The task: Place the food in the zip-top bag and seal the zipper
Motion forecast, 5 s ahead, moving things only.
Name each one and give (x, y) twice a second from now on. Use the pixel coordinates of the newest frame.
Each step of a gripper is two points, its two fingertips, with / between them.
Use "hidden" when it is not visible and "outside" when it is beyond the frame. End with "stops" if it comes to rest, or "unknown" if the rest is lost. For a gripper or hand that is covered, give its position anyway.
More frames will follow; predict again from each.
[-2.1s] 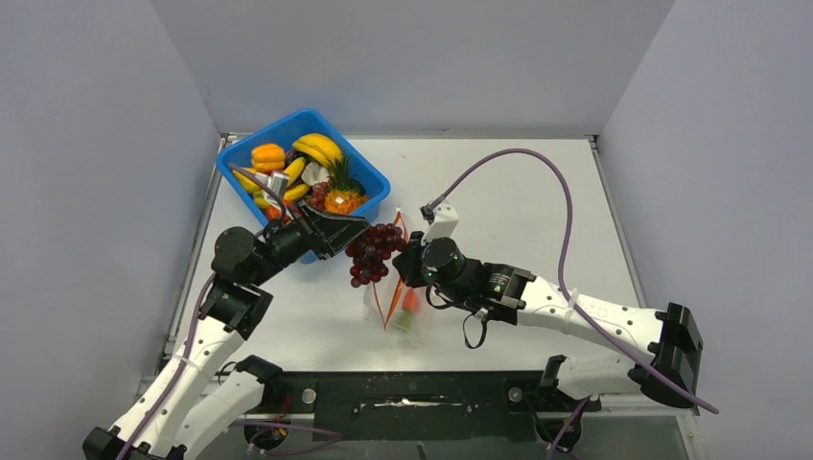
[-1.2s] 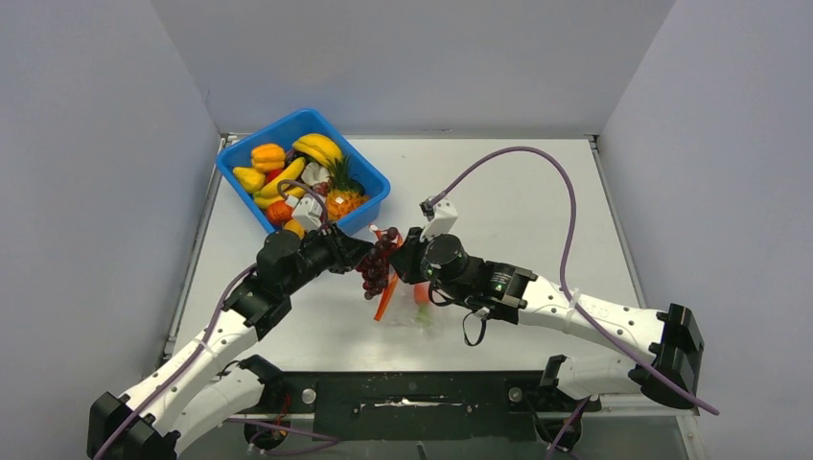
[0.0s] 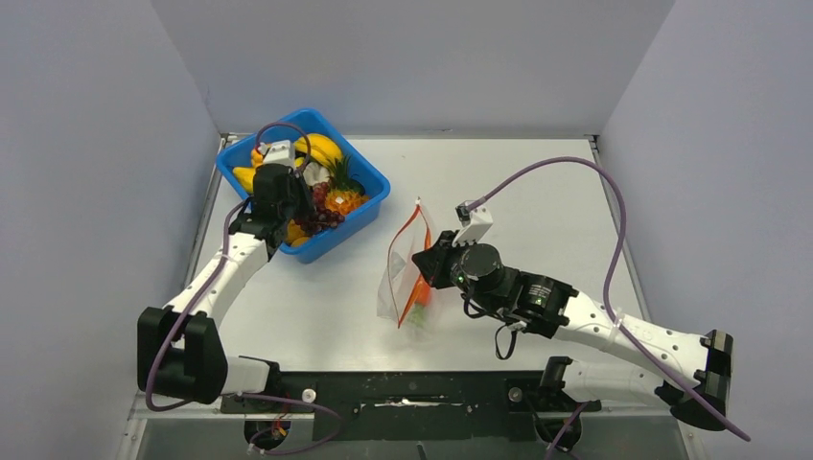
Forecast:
dark red grape bunch: (319, 220) (316, 220) (314, 220) (314, 220) (314, 220) (313, 218) (315, 211) (341, 215) (360, 235) (365, 250) (364, 241)
clear zip-top bag with orange zipper: (408, 271) (410, 273) (412, 275) (413, 276) (413, 277) (412, 277) (407, 273) (400, 265) (397, 260) (395, 261) (384, 255)
toy carrot: (420, 300) (423, 302) (425, 305) (426, 305) (426, 305) (425, 305) (421, 301) (412, 293) (409, 287) (409, 284) (398, 278)
robot's left gripper: (307, 196)/(310, 195) (298, 203)/(315, 198) (279, 216)/(301, 201) (289, 219)/(309, 204) (296, 219)/(308, 210) (294, 195)/(296, 194) (303, 185)/(305, 185) (334, 183)/(335, 183) (360, 214)/(360, 214) (365, 230)/(365, 230) (354, 214)/(355, 214)
robot's right gripper: (416, 256)/(416, 256) (423, 258)/(423, 258) (423, 260)/(423, 260) (423, 261)/(423, 261) (422, 262)/(422, 262) (422, 263)/(422, 263) (416, 259)/(416, 259) (406, 251)/(406, 251) (395, 241)/(395, 241) (382, 242)/(382, 242) (387, 235)/(387, 235)

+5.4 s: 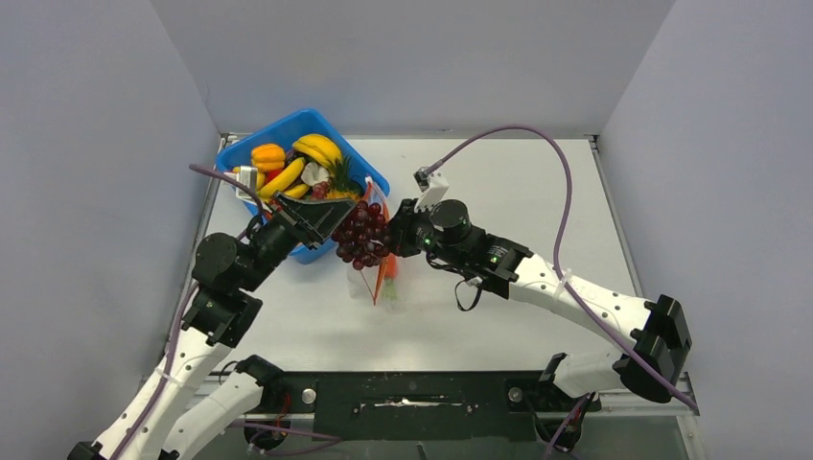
dark red grape bunch: (363, 235) (362, 245) (360, 252) (359, 262) (357, 272) (366, 284) (373, 290) (380, 294) (384, 300) (385, 300) (365, 281)
clear zip-top bag with orange zipper: (376, 250) (380, 266) (392, 274) (393, 272) (393, 271) (407, 288) (415, 297) (416, 292) (412, 285) (407, 283) (392, 298)
toy carrot: (390, 273) (391, 291) (402, 298) (406, 291) (405, 285) (424, 305) (437, 317) (447, 314) hidden hidden hidden
robot's left gripper: (353, 199)/(353, 199) (355, 217)/(355, 217) (358, 227)/(358, 227) (363, 231)/(363, 231) (368, 241)/(369, 241) (365, 252)/(366, 252) (377, 269)/(378, 269) (381, 267)/(381, 267) (378, 274)/(378, 274) (386, 276)/(387, 275) (379, 261)/(379, 261)
robot's right gripper: (376, 232)/(376, 232) (375, 240)/(375, 240) (371, 242)/(371, 242) (368, 243)/(368, 243) (364, 256)/(364, 256) (357, 274)/(357, 274) (382, 281)/(386, 279) (389, 268)/(389, 268) (382, 288)/(382, 288) (391, 289)/(391, 289) (393, 281)/(393, 281)

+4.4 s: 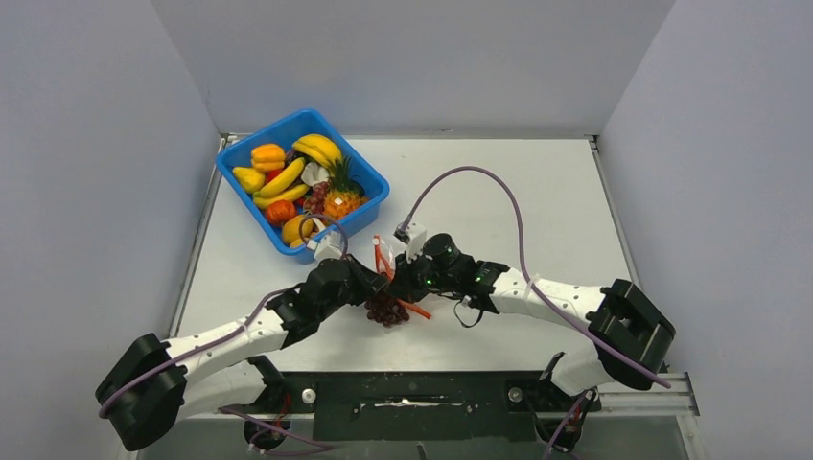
dark red grape bunch: (387, 302) (368, 283) (352, 267) (366, 265) (374, 269) (379, 276) (381, 282) (383, 290) (385, 298) (383, 292) (381, 277)
clear zip-top bag with orange zipper: (409, 281) (394, 296) (381, 308) (381, 299) (379, 298) (377, 300) (378, 302) (390, 308) (403, 315) (404, 302) (405, 281)
toy carrot: hidden hidden (379, 313) (371, 309) (368, 308) (368, 309) (369, 309) (382, 314) (397, 321) (402, 310) (413, 294)
robot's left gripper: (386, 278)/(386, 278) (383, 267)/(383, 267) (338, 235)/(338, 235) (356, 244)/(357, 244) (389, 247)/(389, 247) (389, 247)/(390, 247) (383, 257)/(384, 257) (383, 269)/(383, 269) (386, 277)/(386, 277) (388, 267)/(389, 267) (384, 243)/(384, 243)
robot's right gripper: (390, 290)/(390, 290) (399, 283)/(399, 283) (385, 291)/(385, 291) (401, 281)/(401, 281) (399, 280)/(399, 280) (397, 280)/(398, 280) (398, 283)/(398, 283) (407, 279)/(407, 279) (395, 274)/(395, 274) (395, 273)/(395, 273) (385, 249)/(385, 249)

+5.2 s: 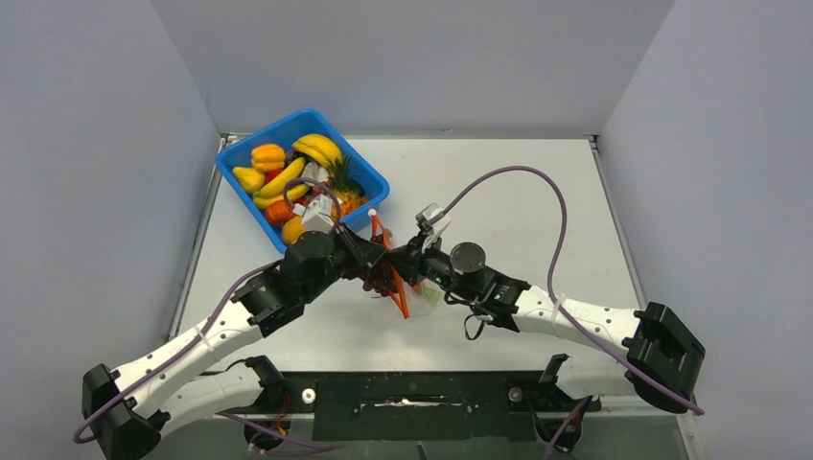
dark red grape bunch: (380, 271) (375, 275) (381, 282) (388, 293) (389, 295) (389, 295) (389, 295) (389, 295) (390, 295) (391, 295) (395, 287)
clear zip-top bag with orange zipper: (405, 271) (405, 278) (414, 280) (436, 274) (440, 278) (441, 259) (449, 246) (456, 247) (461, 249) stops
toy carrot: (418, 287) (418, 298) (429, 300) hidden (455, 294) (439, 276) (440, 261) (454, 263) (466, 271) (476, 278) (474, 280)
robot's left gripper: (383, 247)/(383, 247) (374, 249)/(375, 249) (373, 261)/(380, 257) (368, 281)/(383, 275) (393, 267)/(408, 267) (413, 247)/(413, 247) (410, 225)/(412, 225) (385, 238)/(407, 239) (373, 283)/(400, 285) (369, 287)/(397, 292) (379, 285)/(389, 287)
robot's right gripper: (385, 254)/(385, 254) (376, 262)/(376, 262) (381, 269)/(381, 269) (413, 273)/(413, 273) (426, 265)/(426, 265) (449, 250)/(449, 250) (482, 227)/(482, 227) stops

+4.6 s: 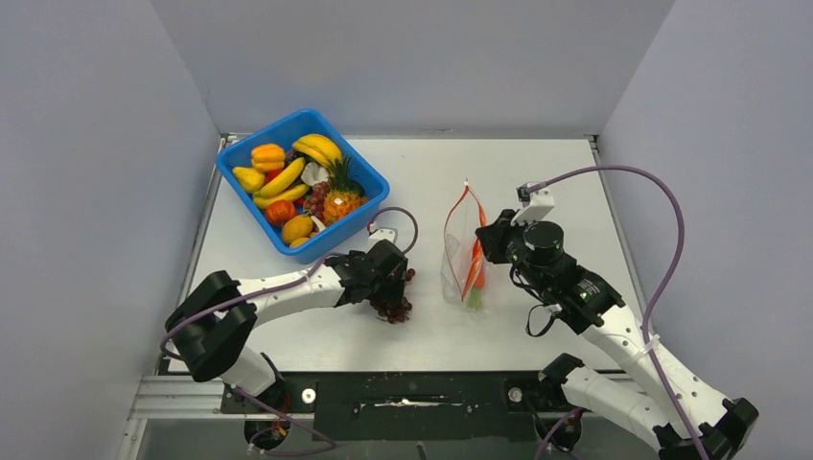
dark red grape bunch: (391, 295) (395, 285) (400, 268) (406, 238) (409, 221) (405, 233) (404, 243) (397, 255) (387, 268) (374, 277) (360, 285)
clear zip-top bag with orange zipper: (465, 250) (462, 253) (455, 259) (441, 267) (432, 272) (435, 266) (432, 263) (427, 271) (424, 282) (412, 286) (396, 287)
toy carrot: (476, 278) (473, 280) (463, 282) (442, 285) (431, 285) (441, 279) (443, 281) (441, 286) (442, 289) (430, 294) (414, 300)
robot's left gripper: (367, 287)/(395, 291) (381, 285)/(388, 286) (387, 248)/(389, 248) (408, 217)/(409, 218) (407, 204)/(408, 204) (398, 225)/(399, 225) (399, 225)/(401, 225) (397, 243)/(399, 243) (394, 251)/(396, 251) (379, 247)/(380, 246) (368, 261)/(369, 260)
robot's right gripper: (480, 230)/(480, 230) (480, 231)/(480, 231) (462, 237)/(462, 237) (442, 240)/(442, 240) (441, 237)/(441, 237) (435, 231)/(435, 231) (422, 228)/(422, 228) (414, 227)/(414, 227) (386, 247)/(386, 247) (369, 249)/(369, 249) (358, 262)/(358, 262)

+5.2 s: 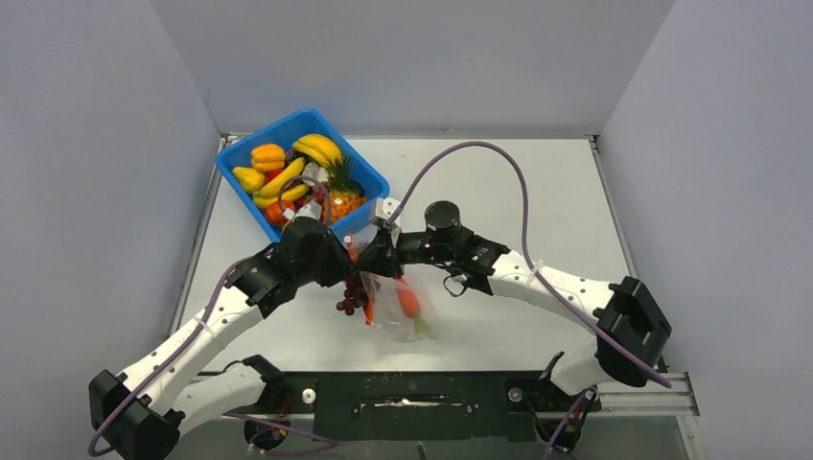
dark red grape bunch: (356, 287) (347, 285) (339, 282) (344, 280) (351, 280) (357, 274) (364, 268) (373, 266) (372, 268) (376, 272) (385, 276)
clear zip-top bag with orange zipper: (391, 287) (384, 285) (377, 282) (380, 285) (383, 289) (387, 290) (394, 284) (397, 283) (398, 288) (407, 293) (419, 296)
toy carrot: (409, 302) (403, 300) (398, 299) (399, 302) (401, 307) (409, 304) (415, 298) (414, 295) (412, 304) (420, 309) (436, 309)
robot's left gripper: (359, 266)/(361, 265) (340, 266)/(341, 265) (338, 263)/(339, 261) (336, 258)/(336, 256) (353, 263)/(353, 261) (361, 260)/(361, 258) (372, 255)/(372, 253) (383, 250)/(383, 249) (375, 253)/(378, 244) (375, 259)/(380, 252) (352, 265)/(365, 260)
robot's right gripper: (352, 266)/(352, 266) (340, 275)/(340, 275) (341, 287)/(341, 287) (341, 281)/(341, 281) (345, 276)/(345, 276) (347, 277)/(347, 277) (353, 276)/(353, 276) (360, 276)/(360, 276) (359, 266)/(359, 266) (375, 258)/(375, 258) (396, 251)/(396, 251)

